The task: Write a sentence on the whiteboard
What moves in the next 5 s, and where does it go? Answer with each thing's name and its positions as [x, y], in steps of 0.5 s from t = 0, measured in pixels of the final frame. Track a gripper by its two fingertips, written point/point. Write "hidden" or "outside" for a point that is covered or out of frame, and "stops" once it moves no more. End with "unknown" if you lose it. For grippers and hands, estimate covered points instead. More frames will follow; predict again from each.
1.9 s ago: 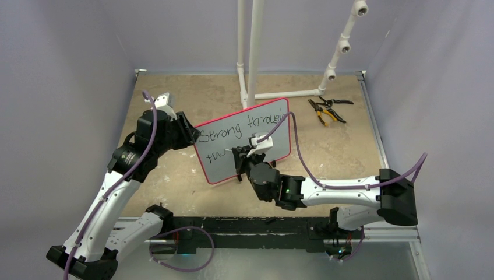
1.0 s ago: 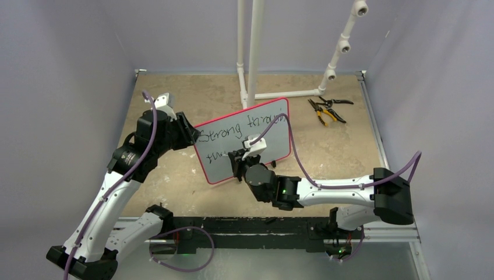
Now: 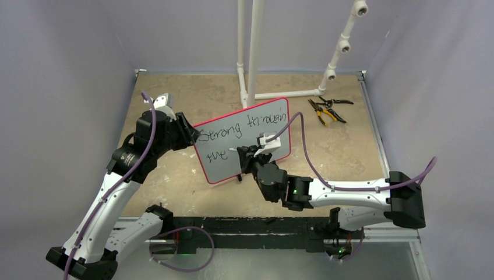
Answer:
white marker pen: [243, 152] [236, 153] [234, 153] [233, 153] [234, 152] [234, 152] [235, 150] [242, 151] [249, 142] [251, 144] [252, 148]
robot's left gripper: [190, 134]/[199, 132] [190, 134]/[199, 132] [191, 134]/[199, 132] [191, 134]/[200, 132] [191, 135]/[200, 133] [191, 134]/[200, 133] [191, 134]/[200, 132] [185, 128]/[200, 127] [210, 132]/[221, 140] [235, 148]/[242, 158] [243, 156]/[245, 159]
robot's right gripper: [239, 146]/[241, 146] [233, 148]/[234, 147] [230, 149]/[232, 149] [231, 148]/[232, 148] [231, 147]/[232, 147] [232, 146]/[233, 146] [233, 145]/[234, 145] [239, 147]/[240, 147] [250, 135]/[251, 135] [246, 145]/[246, 144] [246, 148]/[246, 148]

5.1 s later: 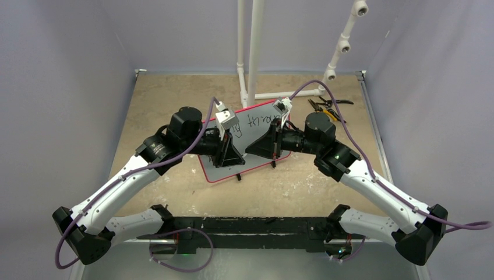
white marker pen: [252, 149] [252, 159] [251, 178] [252, 181] [252, 181] [252, 181] [254, 179] [259, 168] [263, 158] [257, 155] [251, 155]
robot's left gripper: [244, 158]/[245, 161] [242, 168]/[242, 170] [245, 186]/[245, 187] [248, 187]/[248, 188] [249, 186]/[250, 188] [250, 186]/[251, 187] [250, 180]/[252, 187] [239, 139]/[251, 151] [214, 97]/[232, 102] [187, 111]/[207, 112] [195, 122]/[211, 121]
robot's right gripper: [246, 149]/[246, 148] [247, 155]/[256, 147] [253, 171]/[262, 162] [254, 182]/[258, 176] [251, 181]/[253, 178] [252, 182]/[253, 181] [253, 179]/[253, 179] [261, 166]/[262, 165] [266, 158]/[267, 157] [260, 152]/[261, 151] [252, 156]/[253, 155]

